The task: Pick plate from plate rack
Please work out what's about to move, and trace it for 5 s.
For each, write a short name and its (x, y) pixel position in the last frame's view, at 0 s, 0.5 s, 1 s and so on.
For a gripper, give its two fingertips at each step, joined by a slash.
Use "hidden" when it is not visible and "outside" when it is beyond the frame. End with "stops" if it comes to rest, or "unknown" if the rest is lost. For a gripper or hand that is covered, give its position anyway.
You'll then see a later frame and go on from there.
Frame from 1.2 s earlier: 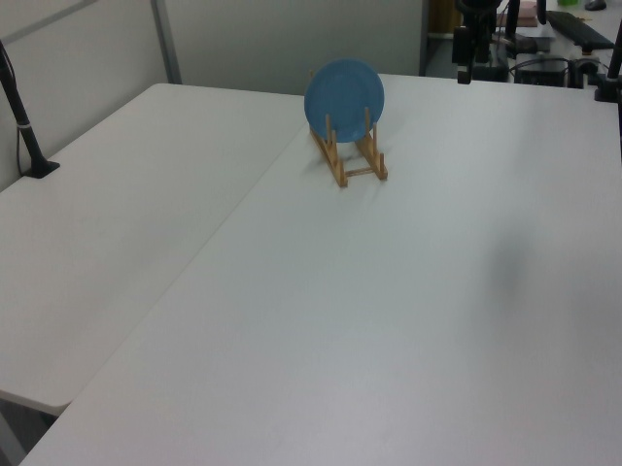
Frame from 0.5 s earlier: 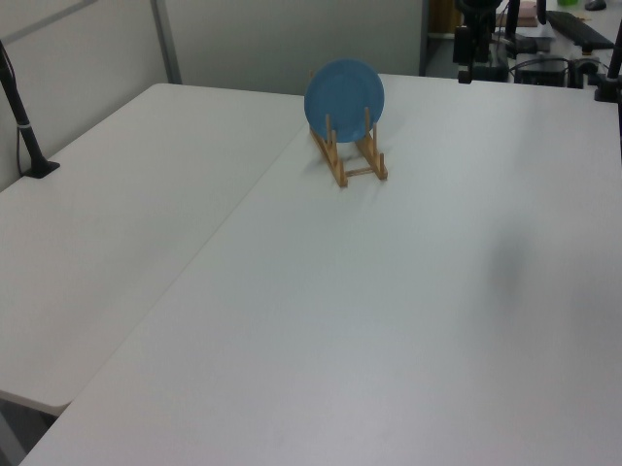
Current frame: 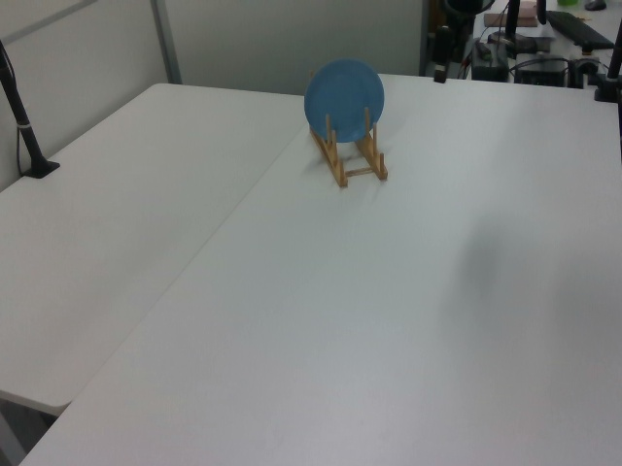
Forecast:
blue plate: (344, 101) (344, 101) (344, 101) (344, 101) (344, 101) (345, 100) (342, 97) (334, 86) (340, 76) (359, 93) (404, 156)
gripper: (455, 62)/(439, 81) (410, 61)/(391, 80) (382, 57)/(364, 76) (370, 66)/(359, 77) (367, 67)/(359, 75) (365, 58)/(357, 66) (363, 58)/(358, 63) (361, 59)/(359, 61) (370, 32)/(369, 33) (378, 61)/(377, 61) (409, 124)/(409, 125)

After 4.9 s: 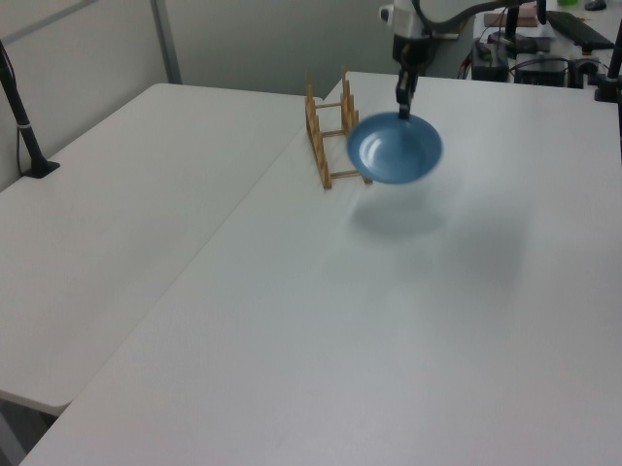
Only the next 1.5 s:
blue plate: (395, 148) (461, 203) (466, 221) (466, 224)
gripper: (404, 115)/(403, 116) (437, 176)/(438, 177) (435, 191)/(439, 193) (415, 153)/(422, 172)

